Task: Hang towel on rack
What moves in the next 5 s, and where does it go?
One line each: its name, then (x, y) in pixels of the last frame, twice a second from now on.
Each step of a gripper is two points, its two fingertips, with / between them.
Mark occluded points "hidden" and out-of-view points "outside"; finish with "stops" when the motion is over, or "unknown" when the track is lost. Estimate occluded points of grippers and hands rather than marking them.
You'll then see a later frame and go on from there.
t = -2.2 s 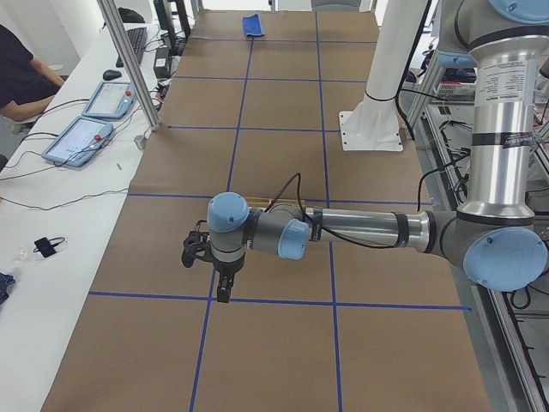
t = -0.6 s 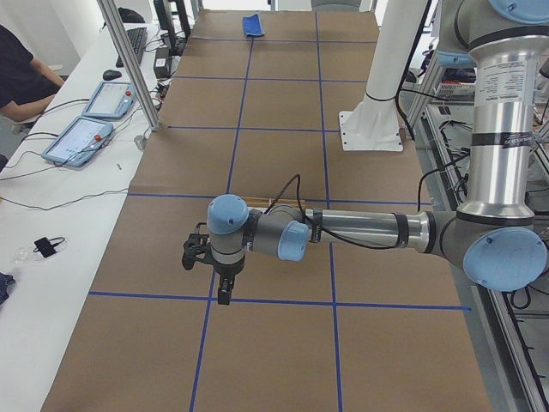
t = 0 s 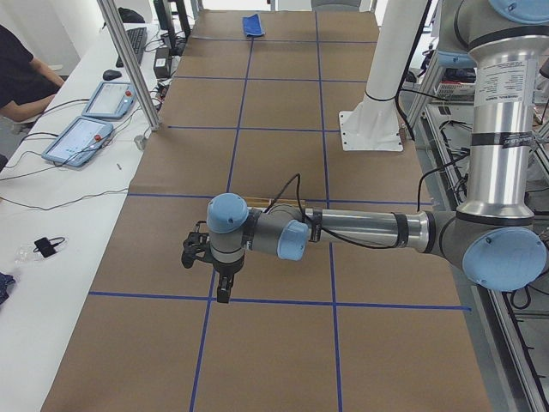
robot's left gripper: (226, 298)/(232, 269) (222, 292)/(229, 263) (216, 288)/(223, 259) (215, 289)/(221, 260) (215, 288)/(221, 259) (215, 288)/(220, 259) (214, 287)/(219, 258) stops
robot's right gripper: (269, 5)/outside (269, 5)/outside (268, 7)/(269, 1) (259, 14)/(259, 6) (251, 26)/(250, 17) (252, 37)/(250, 27) (253, 39)/(252, 29) stops

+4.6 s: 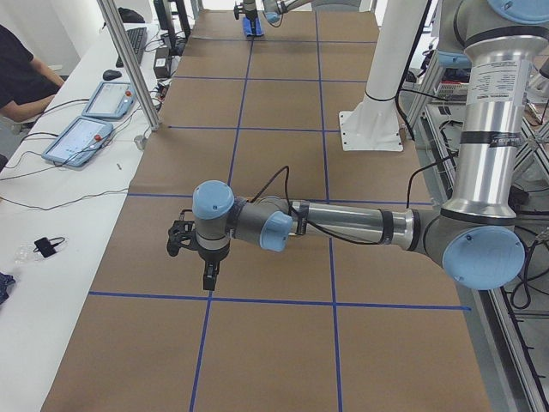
blue towel: (252, 26) (252, 26) (252, 26) (243, 24) (235, 23) (231, 25) (237, 36) (243, 47) (251, 55) (262, 58) (262, 61)
robot's left gripper: (211, 285)/(217, 257) (210, 285)/(216, 256) (209, 284)/(215, 255) (208, 283)/(214, 254) (205, 278)/(212, 250) (194, 252)/(198, 224) (188, 195)/(187, 170) (201, 146)/(195, 124) (217, 111)/(206, 93) (237, 95)/(224, 78) (253, 88)/(241, 72)
robot's right gripper: (255, 38)/(254, 30) (254, 37)/(253, 32) (253, 37)/(253, 34) (248, 29)/(248, 29) (236, 14)/(236, 14) (226, 7)/(226, 7) (228, 9)/(228, 9) (235, 19)/(235, 19) (252, 39)/(252, 39) (262, 43)/(262, 43) (262, 41)/(262, 41)

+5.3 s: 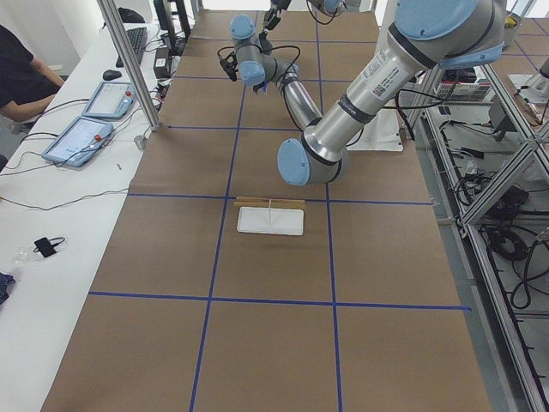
blue towel: (262, 64) (262, 64) (263, 65) (263, 65) (261, 72) (260, 81) (261, 99) (261, 117) (261, 139) (262, 161) (265, 179)
robot's left gripper: (258, 87)/(247, 71) (263, 87)/(252, 71) (263, 83)/(255, 71) (259, 77)/(259, 76) (254, 76)/(253, 75) (253, 84)/(252, 83) (253, 101)/(253, 100) (253, 120)/(252, 119) (250, 139)/(250, 138) (254, 162)/(254, 161) (258, 181)/(259, 180)
robot's right gripper: (262, 40)/(262, 40) (262, 38)/(262, 38) (261, 38)/(261, 38) (261, 39)/(260, 39) (263, 43)/(261, 41) (265, 47)/(262, 42) (255, 50)/(254, 43) (241, 43)/(239, 32) (233, 29)/(228, 18) (232, 19)/(226, 9) (234, 16)/(228, 6)

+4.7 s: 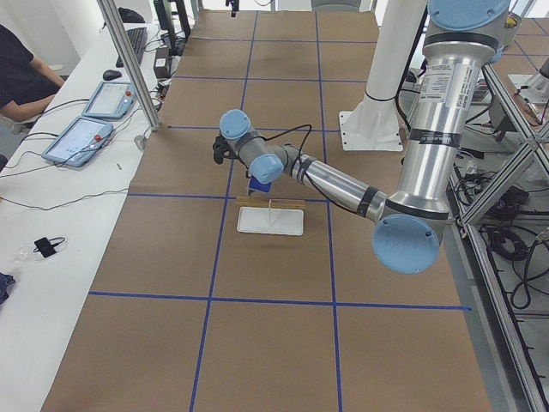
blue towel: (262, 172) (268, 186) (271, 206) stops
robot's left gripper: (256, 170)/(256, 169) (260, 191)/(260, 190) (259, 204)/(259, 203) (256, 208)/(257, 206) (245, 214)/(252, 196) (227, 226)/(234, 200) (219, 256)/(226, 228) (225, 292)/(234, 263) (231, 306)/(239, 276) (229, 306)/(235, 275) (226, 305)/(233, 274)
robot's right gripper: (233, 17)/(227, 7) (235, 16)/(229, 6) (235, 16)/(230, 7) (236, 17)/(230, 7) (239, 18)/(233, 9) (249, 17)/(245, 10) (259, 15)/(257, 7) (265, 8)/(266, 1) (270, 7)/(271, 0) stops

